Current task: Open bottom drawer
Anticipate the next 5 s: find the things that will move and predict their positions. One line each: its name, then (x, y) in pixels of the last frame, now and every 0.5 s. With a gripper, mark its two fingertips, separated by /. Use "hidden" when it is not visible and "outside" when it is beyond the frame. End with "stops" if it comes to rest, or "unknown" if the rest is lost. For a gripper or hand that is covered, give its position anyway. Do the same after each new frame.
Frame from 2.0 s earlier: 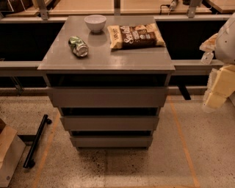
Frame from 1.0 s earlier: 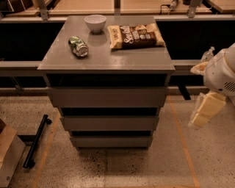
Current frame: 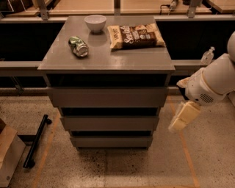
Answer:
robot gripper with yellow fingers: (178, 84)/(172, 130) (166, 89)/(161, 130) (158, 97)/(153, 133) (157, 100)/(151, 135) (153, 105)/(147, 140) (149, 112)/(143, 144) (145, 117)/(138, 148) (145, 119)/(137, 148) (144, 122)/(135, 149) (142, 124)/(133, 150) (140, 127)/(132, 151)

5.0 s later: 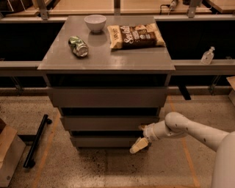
gray bottom drawer: (111, 139) (111, 139) (111, 139) (111, 139) (111, 139) (111, 139) (111, 139) (111, 140) (111, 141) (111, 144) (111, 145)
robot gripper with yellow fingers: (140, 127)/(132, 151) (140, 132)/(131, 154) (140, 134)/(131, 156) (141, 134)/(131, 154) (142, 134)/(131, 153) (143, 134)/(132, 151) (144, 133)/(133, 148) (143, 134)/(132, 147) (141, 136)/(131, 146) (141, 146)/(134, 152) (137, 155)/(132, 162)

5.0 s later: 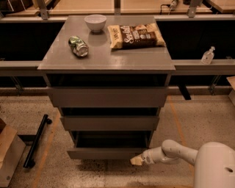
gray bottom drawer: (111, 145) (111, 145) (111, 145) (111, 145) (111, 145) (111, 146) (111, 150) (111, 154) (111, 160) stops
robot gripper with yellow fingers: (137, 155)/(132, 162) (137, 151)/(132, 156) (139, 148)/(131, 154) (142, 144)/(131, 153) (145, 141)/(131, 152) (143, 145)/(130, 155) (141, 151)/(130, 158) (142, 161)/(134, 166) (145, 172)/(138, 178) (143, 168)/(136, 173) (139, 161)/(132, 165)

